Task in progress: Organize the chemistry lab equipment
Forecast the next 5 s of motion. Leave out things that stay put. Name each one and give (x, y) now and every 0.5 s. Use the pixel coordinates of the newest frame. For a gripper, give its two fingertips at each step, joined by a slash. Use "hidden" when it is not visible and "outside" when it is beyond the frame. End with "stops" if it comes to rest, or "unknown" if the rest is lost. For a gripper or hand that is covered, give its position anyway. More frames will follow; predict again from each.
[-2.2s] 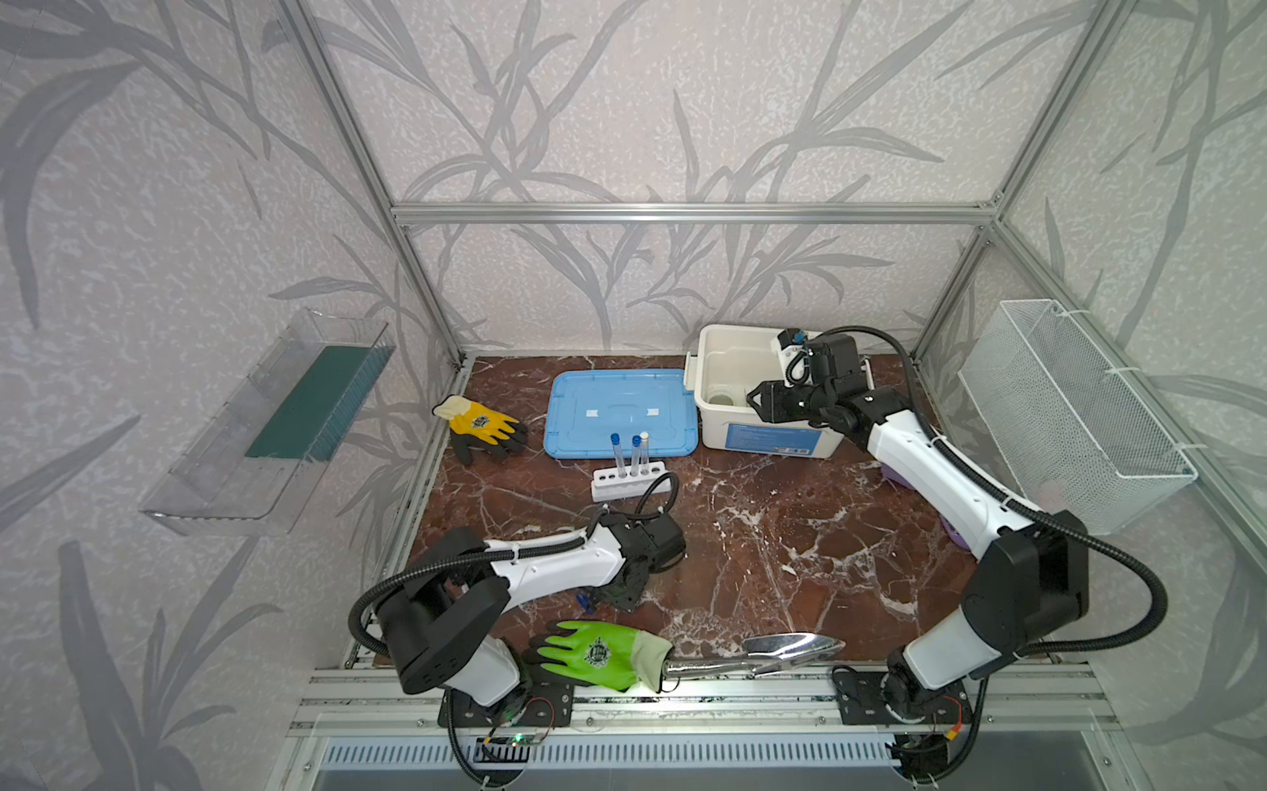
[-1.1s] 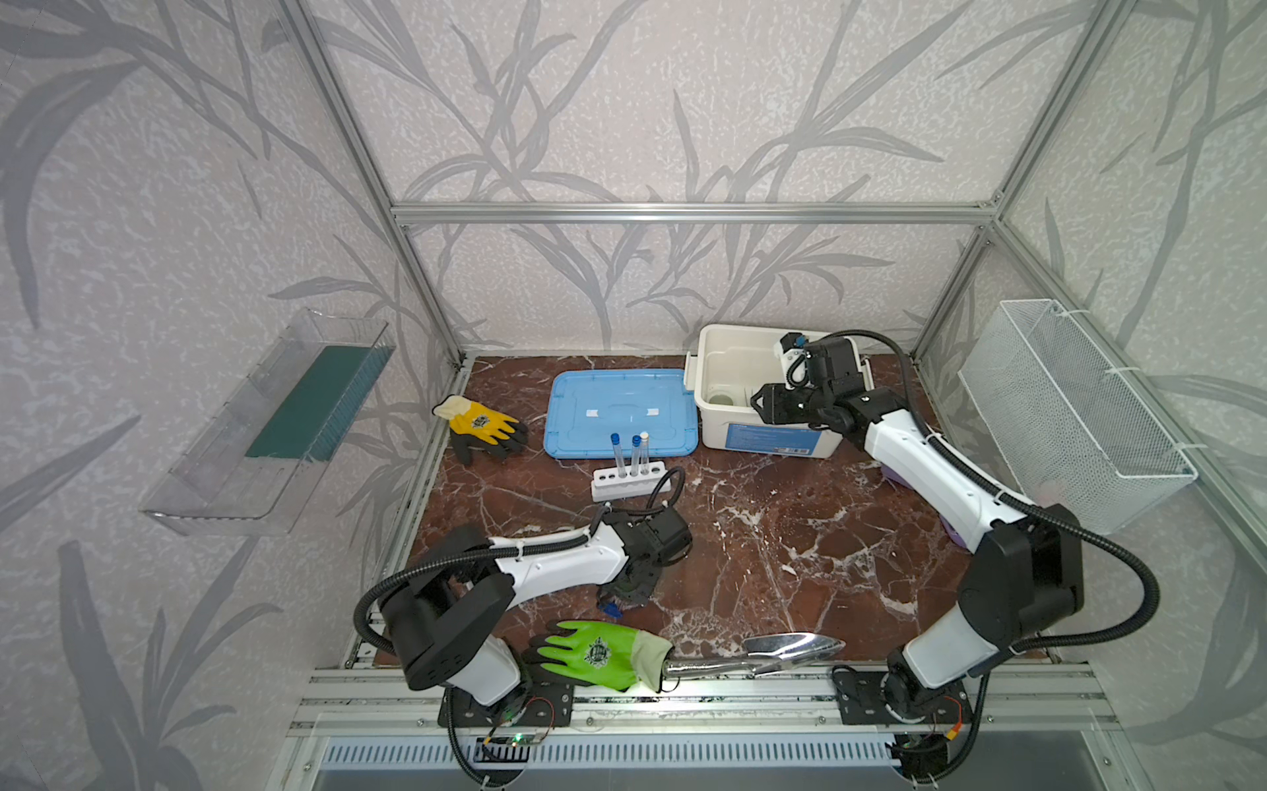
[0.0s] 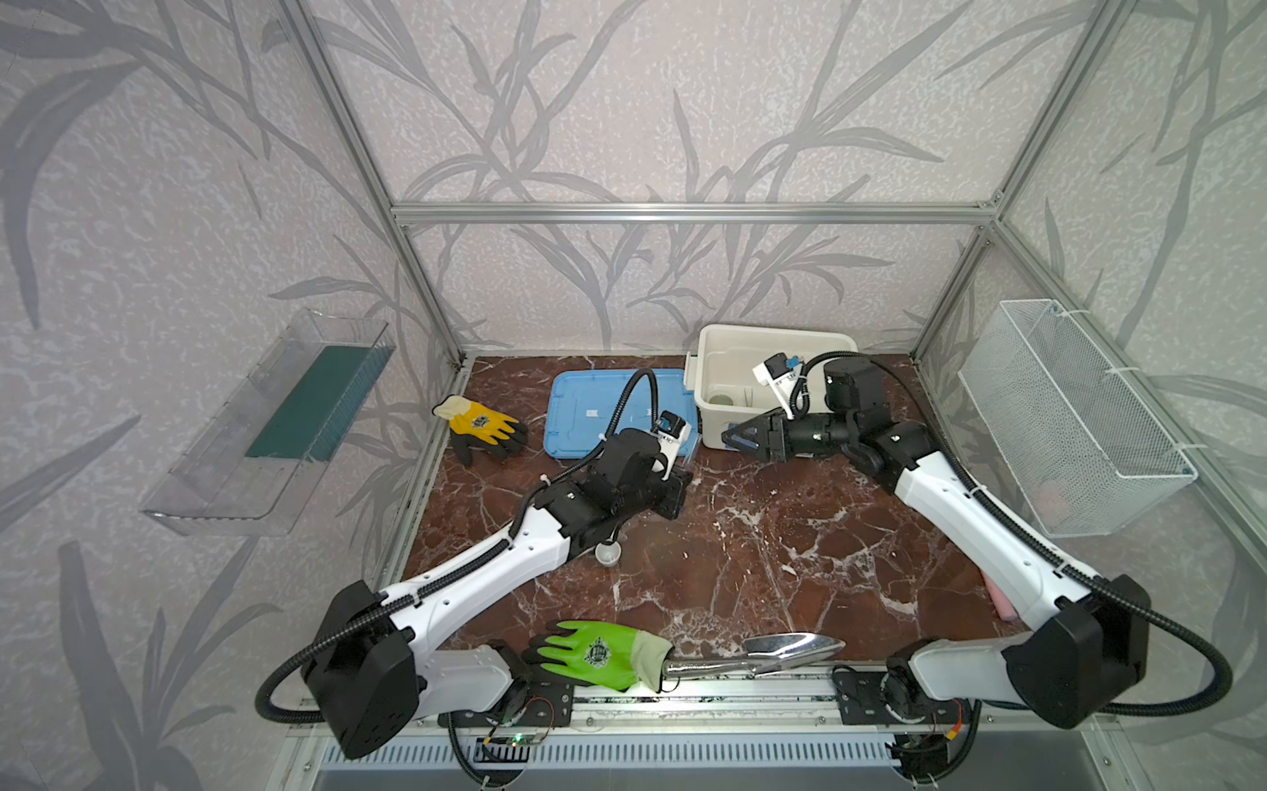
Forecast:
clear graduated cylinder with blue base: (679, 486) (695, 479) (699, 483) (703, 481) (732, 418) (761, 382) (771, 375) (769, 383) stops
robot's left gripper: (684, 473)/(692, 477) (698, 466)/(705, 471) (700, 472)/(708, 476) (699, 470)/(710, 477) (665, 450)/(699, 469) (633, 438)/(671, 455) stops
robot's right gripper: (723, 437)/(736, 431) (701, 449)/(711, 443) (700, 444)/(707, 441) (701, 442)/(705, 440) (723, 393)/(729, 389) (765, 342)/(773, 340) (773, 347)/(781, 346) (768, 359)/(776, 358) (767, 368)/(774, 367) stops

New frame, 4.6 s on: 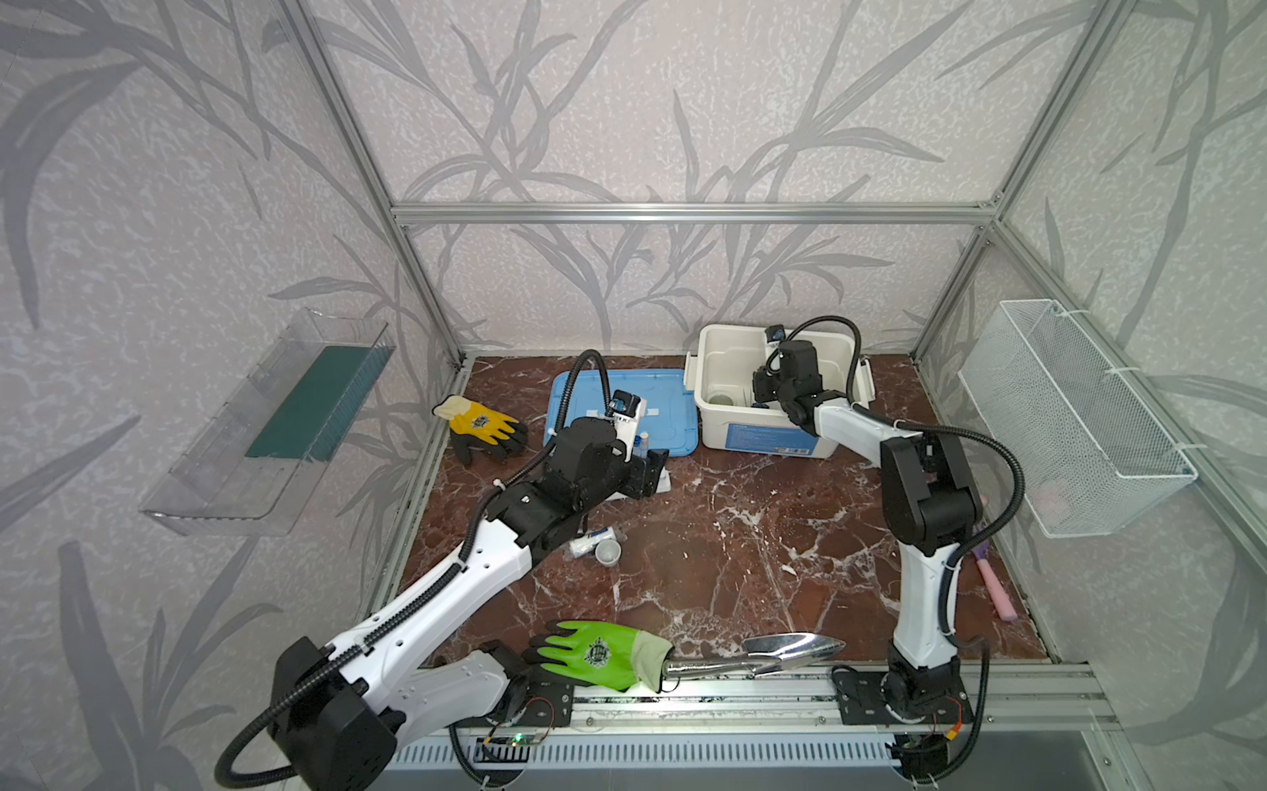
robot's left gripper: (629, 439)/(665, 453) (629, 436)/(665, 449) (633, 439)/(668, 451) (635, 438)/(669, 452) (631, 435)/(667, 448) (623, 434)/(660, 448) (570, 465)/(607, 467) (541, 496)/(578, 487) (530, 519)/(566, 506) (538, 516)/(572, 505) (548, 512)/(580, 503)
robot's right gripper: (759, 371)/(766, 370) (761, 373)/(767, 372) (759, 369)/(766, 367) (755, 368)/(770, 365) (757, 362)/(781, 356) (762, 333)/(791, 326) (742, 360)/(772, 347) (685, 477)/(712, 464) (642, 537)/(668, 528) (612, 550)/(637, 543) (608, 557)/(631, 551)

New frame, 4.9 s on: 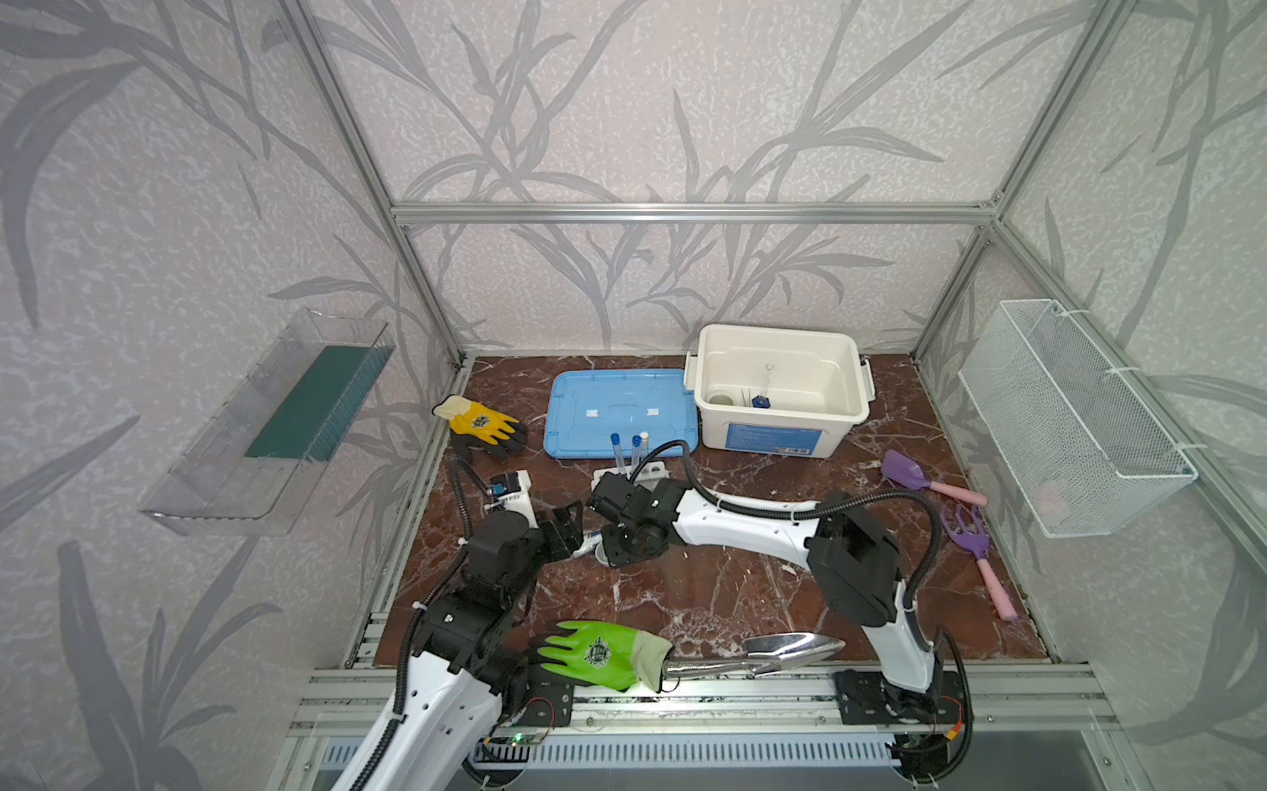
robot's left gripper: (547, 514)/(579, 504) (549, 512)/(581, 503) (551, 510)/(582, 502) (551, 510)/(582, 502) (551, 510)/(582, 501) (560, 505)/(591, 498) (590, 468)/(624, 471) (592, 452)/(627, 457) stops
robot's right gripper: (608, 556)/(632, 550) (604, 557)/(625, 551) (608, 558)/(622, 555) (614, 560)/(619, 559) (627, 563)/(631, 561) (689, 502)/(693, 499) (743, 415)/(748, 413) (792, 376)/(797, 375) (799, 383)/(803, 383) (796, 397)/(800, 396) (794, 402)/(799, 402)

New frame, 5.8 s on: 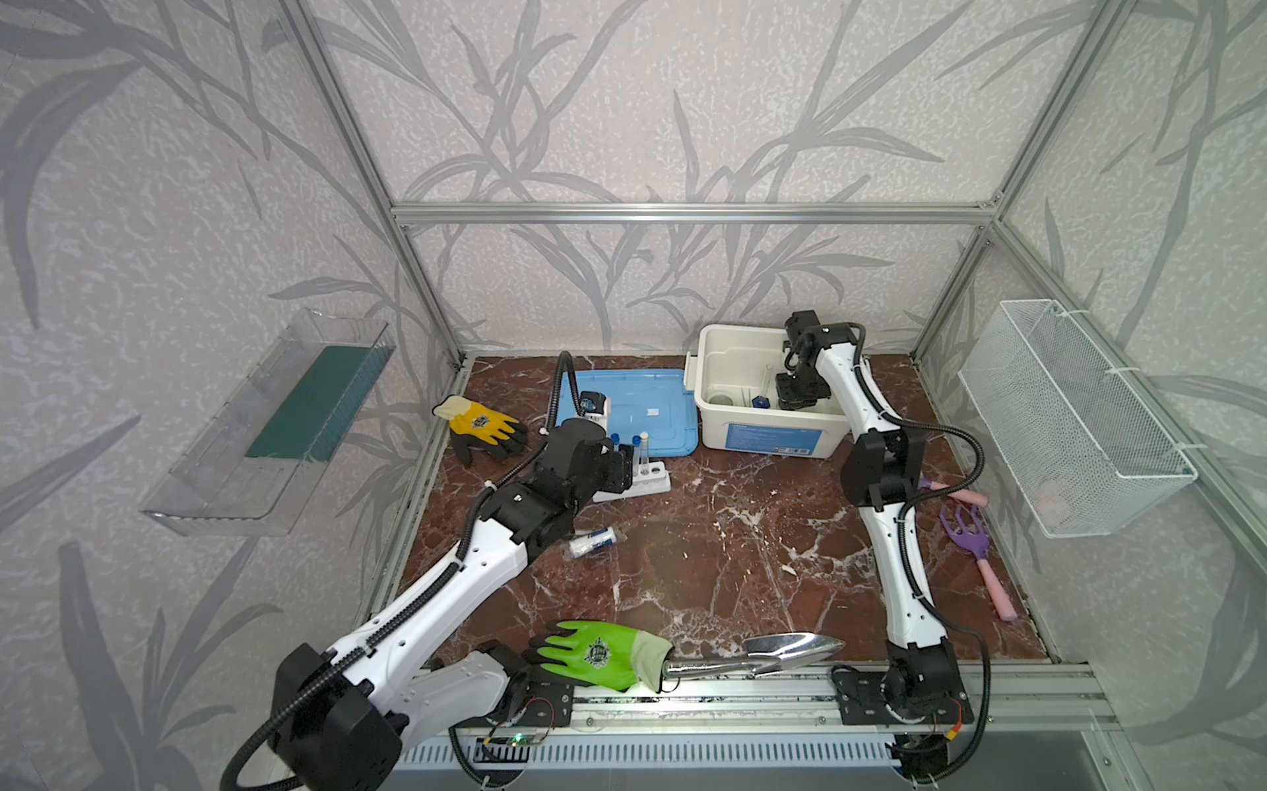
robot's left gripper: (596, 445)/(632, 449) (597, 446)/(633, 450) (599, 444)/(634, 448) (601, 445)/(637, 450) (604, 443)/(641, 448) (604, 442)/(641, 448) (590, 459)/(628, 464) (575, 501)/(611, 505) (552, 522)/(586, 517) (552, 535)/(584, 530) (546, 535)/(577, 530)
robot's right gripper: (791, 407)/(795, 407) (788, 414)/(792, 414) (787, 415)/(793, 414) (781, 415)/(797, 414) (781, 407)/(802, 405) (788, 385)/(812, 383) (793, 353)/(821, 349) (751, 412)/(776, 401) (665, 534)/(680, 504) (629, 544)/(637, 509) (615, 545)/(616, 511)

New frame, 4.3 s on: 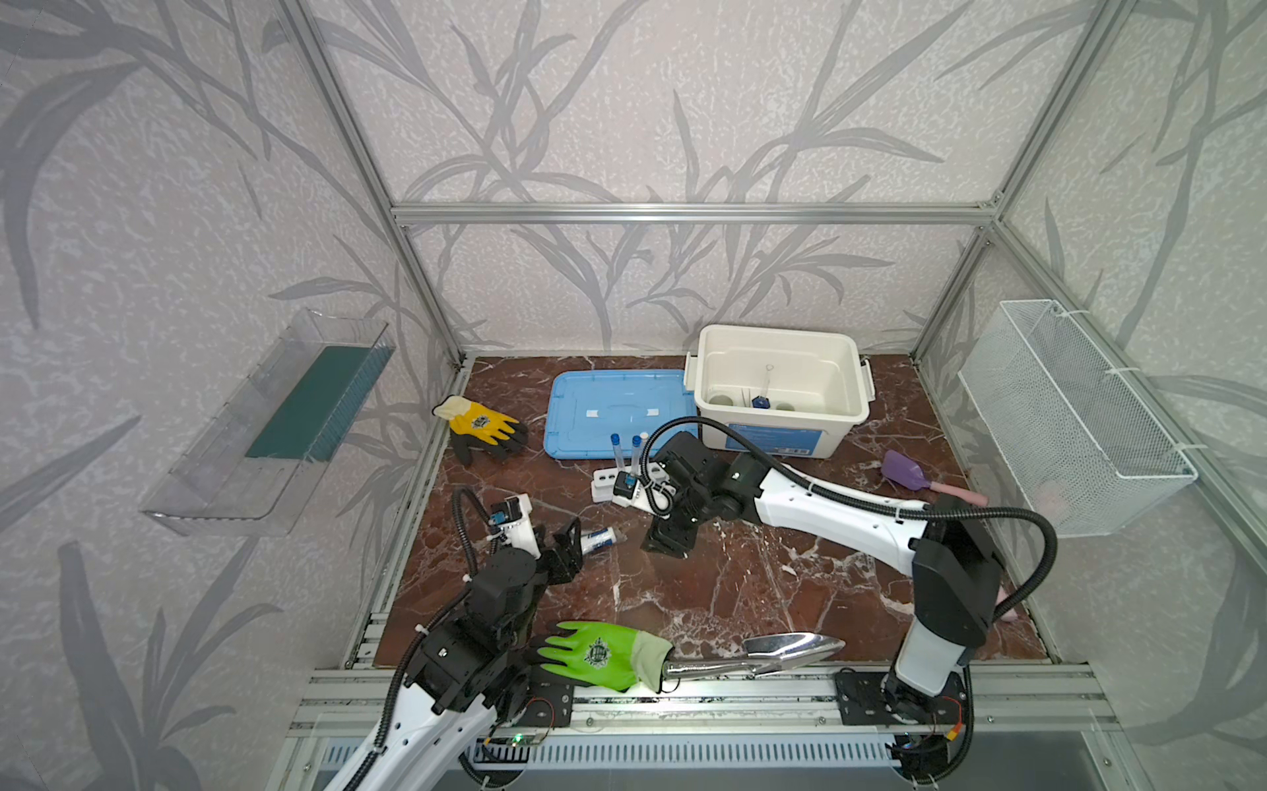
white bottle with blue label: (592, 542) (592, 542) (592, 542) (592, 542) (592, 542) (592, 542) (600, 542) (645, 505) (708, 425) (772, 370) hidden
robot's left gripper: (547, 527)/(579, 522) (551, 534)/(582, 530) (545, 539)/(576, 534) (545, 541)/(576, 536) (546, 541)/(577, 536) (546, 543)/(577, 538) (549, 542)/(580, 537) (561, 527)/(593, 525) (590, 479)/(624, 486) (613, 444)/(645, 456) (612, 433)/(643, 446)
robot's right gripper: (643, 549)/(653, 516) (621, 547)/(624, 512) (607, 548)/(607, 514) (600, 555)/(598, 523) (601, 562)/(599, 532) (599, 555)/(598, 535) (609, 550)/(609, 538) (654, 520)/(658, 506) (714, 453)/(723, 439) (772, 389)/(786, 384) (802, 373)/(816, 372)

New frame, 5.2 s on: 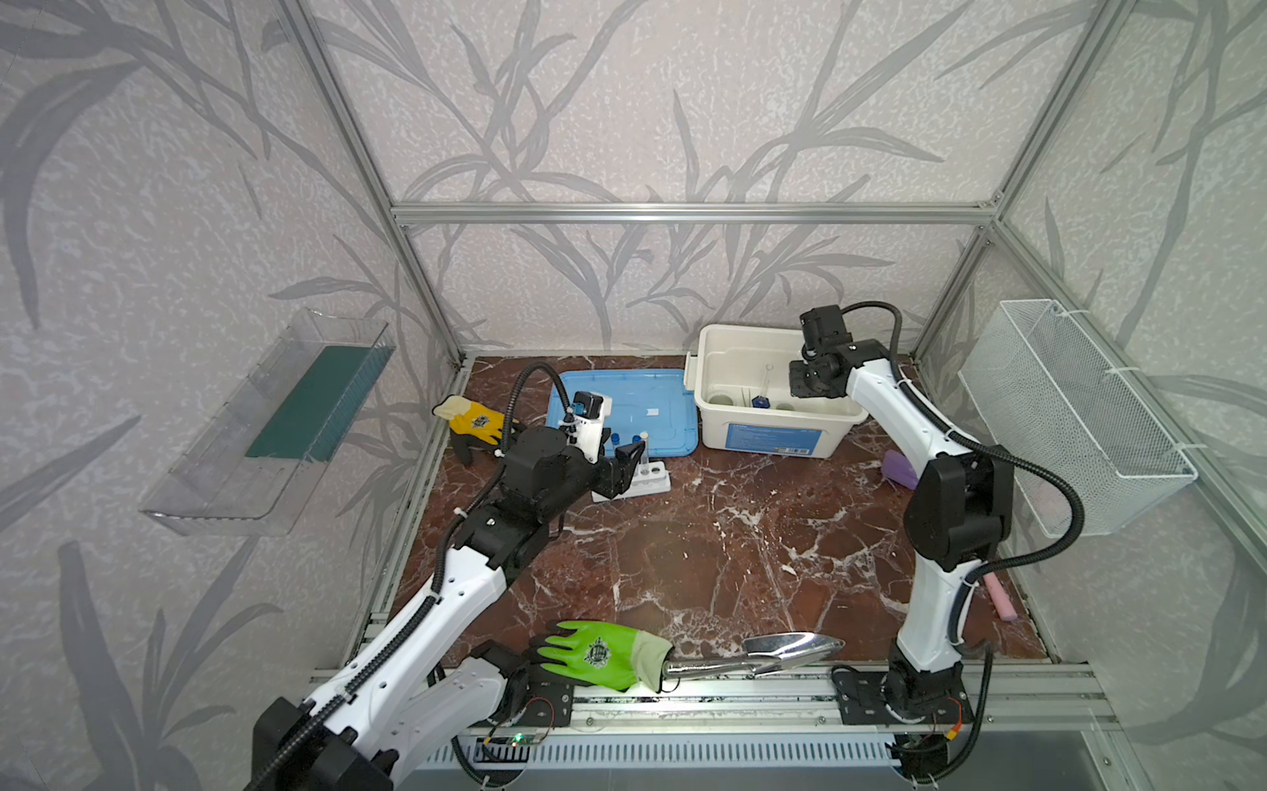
robot's left gripper: (611, 432)/(643, 445) (609, 430)/(641, 443) (609, 431)/(640, 443) (610, 431)/(641, 443) (611, 432)/(642, 444) (611, 432)/(642, 444) (611, 432)/(642, 444) (605, 423)/(636, 432) (561, 392)/(592, 388) (532, 414)/(560, 404) (520, 431)/(542, 423)
robot's right gripper: (803, 383)/(817, 383) (809, 387)/(822, 387) (814, 394)/(827, 394) (813, 405)/(825, 405) (808, 412)/(821, 412) (803, 413)/(821, 414) (798, 413)/(824, 414) (801, 373)/(833, 373) (786, 360)/(820, 356) (755, 398)/(784, 390) (743, 400)/(770, 392)

